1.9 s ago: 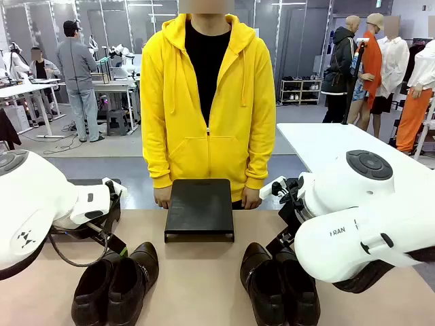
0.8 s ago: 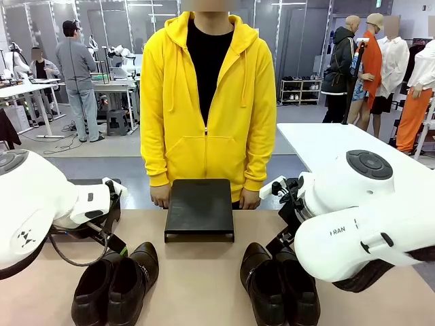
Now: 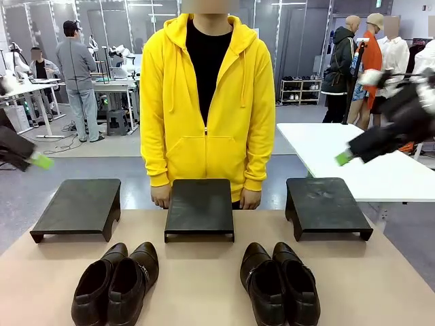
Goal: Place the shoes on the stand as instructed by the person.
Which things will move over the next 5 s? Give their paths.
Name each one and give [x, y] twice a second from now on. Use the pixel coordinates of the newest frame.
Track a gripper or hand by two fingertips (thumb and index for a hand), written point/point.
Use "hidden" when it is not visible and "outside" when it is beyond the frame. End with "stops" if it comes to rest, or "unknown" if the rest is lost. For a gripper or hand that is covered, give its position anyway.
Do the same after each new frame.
hand on the left: [170, 203]/[166, 208] [171, 202]/[167, 207] [172, 200]/[168, 205] [142, 137]/[133, 143] [177, 160]/[177, 173] [181, 163]/[181, 177] [183, 164]/[182, 178] [188, 162]/[185, 176] stops
hand on the right: [241, 206]/[245, 210] [242, 206]/[245, 209] [244, 204]/[247, 209] [249, 202]/[251, 208] [235, 199]/[237, 205] [234, 199]/[237, 206] [235, 202]/[238, 207] [245, 203]/[247, 209] stops
robot's left gripper: [48, 166]/[29, 167] outside outside outside outside outside outside outside [41, 163]/[12, 161] [76, 184]/[41, 173] [88, 230]/[46, 223]
robot's right gripper: [362, 161]/[339, 161] outside/[428, 152] outside/[428, 157] stops

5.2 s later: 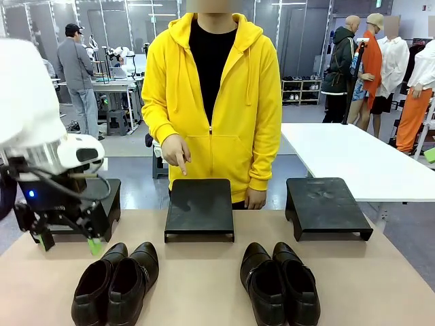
pair of black dress shoes: [116, 285] [116, 285] [116, 285] [116, 285] [115, 285] [113, 284] [111, 283] [109, 266] [108, 249] [107, 233] [164, 171]
hand on the left: [189, 161]/[185, 175] [190, 160]/[186, 174] [191, 160]/[187, 173] [190, 159]/[187, 173] [190, 158]/[186, 172] [190, 157]/[187, 171] [190, 156]/[187, 170] [191, 156]/[187, 169] [192, 155]/[187, 169] [192, 155]/[188, 168] [203, 149]/[199, 162]
hand on the right: [246, 205]/[249, 210] [246, 205]/[249, 210] [246, 205]/[250, 210] [247, 204]/[250, 210] [247, 203]/[250, 209] [248, 203]/[251, 208] [249, 202]/[251, 208] [250, 202]/[253, 208] [252, 202]/[254, 208] [254, 202]/[256, 209] [260, 201]/[262, 208]
robot's left gripper: [94, 249]/[52, 244] [110, 271]/[69, 270] [126, 279]/[87, 279] [119, 288]/[85, 287] [114, 296]/[91, 296] [107, 297]/[103, 297] [106, 291]/[102, 291] [103, 237]/[100, 237] [102, 237]/[99, 237] [99, 227]/[96, 227] [171, 171]/[168, 171]

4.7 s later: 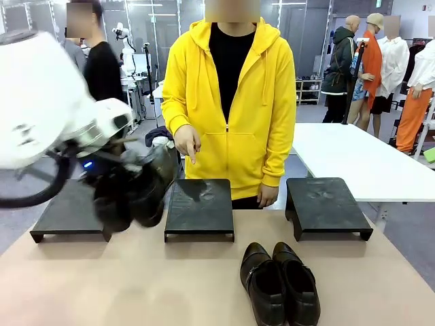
pair of black dress shoes: [135, 188] [184, 160] [187, 176] [192, 189] [195, 195] [197, 197] stops
hand on the left: [198, 151]/[194, 164] [206, 148]/[202, 162] [195, 151]/[190, 165] [185, 155]/[181, 169] [181, 157]/[177, 171] [183, 158]/[179, 171] [188, 156]/[184, 170] [193, 155]/[189, 169] [192, 164]/[187, 177] [188, 187]/[184, 194] [184, 189]/[180, 195]
hand on the right: [259, 201]/[261, 207] [260, 201]/[262, 208] [252, 199]/[254, 206] [246, 197]/[248, 203] [245, 197]/[247, 203] [247, 198]/[249, 204] [251, 200]/[253, 206] [255, 203]/[257, 209] [258, 205]/[261, 210] [263, 204]/[266, 209] [260, 202]/[262, 208]
robot's left gripper: [127, 200]/[124, 201] [181, 172]/[178, 172] [189, 193]/[187, 193] [189, 202]/[186, 202] [192, 203]/[190, 203] [195, 206]/[192, 206] [205, 203]/[185, 202] [207, 199]/[183, 198] stops

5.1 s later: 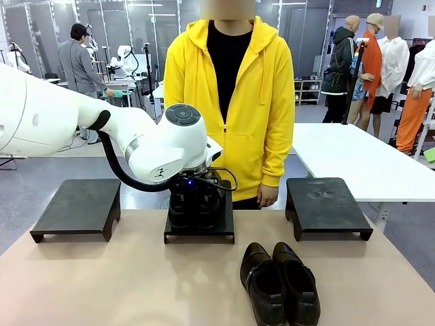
hand on the left: [183, 190]/[179, 196] [175, 191]/[171, 196] [172, 191]/[168, 196] [171, 190]/[167, 196] [166, 187]/[162, 192] [157, 179]/[152, 184] [144, 170]/[136, 177] [124, 159]/[110, 170] [112, 154]/[94, 170] [114, 152]/[97, 169] [114, 150]/[97, 167]
hand on the right: [259, 202]/[261, 208] [248, 202]/[251, 209] [241, 204]/[244, 209] [238, 205]/[241, 210] [236, 204]/[239, 209] [235, 201]/[238, 207] [235, 199]/[238, 205] [233, 198]/[237, 204] stops
robot's left gripper: [206, 199]/[185, 197] [208, 186]/[185, 187] [179, 170]/[152, 178] [129, 174]/[106, 198] [63, 163]/[61, 197] outside outside stops

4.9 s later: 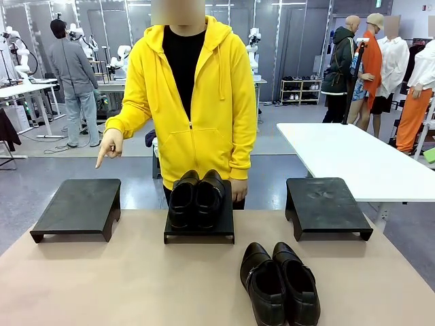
hand on the left: [113, 151]/[97, 168] [117, 148]/[100, 165] [119, 147]/[101, 163] stops
hand on the right: [230, 197]/[234, 202] [234, 198]/[237, 203] [240, 198]/[242, 204] [243, 198]/[245, 203] [244, 197]/[246, 202] [245, 196]/[247, 202] [246, 196]/[248, 202] [247, 196]/[250, 202] stops
robot's left gripper: outside outside/[7, 252] [98, 175]/[86, 206] [187, 185]/[156, 205] [241, 210]/[202, 219] [253, 218]/[214, 221] [252, 218]/[213, 221] [271, 223]/[231, 226] [291, 245]/[251, 243] [298, 266]/[260, 264] [299, 283]/[261, 281]

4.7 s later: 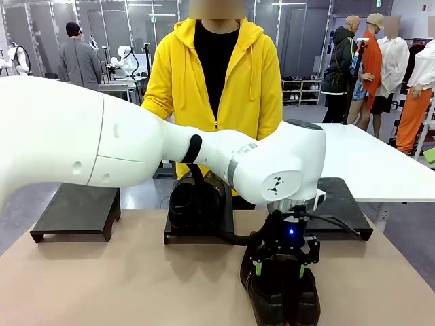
pair of black dress shoes: [281, 285] [281, 285] [281, 285] [280, 278] [279, 259] [277, 250] [275, 247] [273, 244] [203, 232] [117, 217] [84, 215]
robot's left gripper: [299, 274]/[261, 271] [299, 289]/[264, 287] [295, 296]/[272, 295] [287, 296]/[283, 296] [286, 276]/[283, 276] [282, 249]/[279, 249] [280, 251]/[277, 251] [277, 249]/[274, 249] [224, 223]/[220, 223] [106, 216]/[103, 216] [57, 214]/[54, 214]

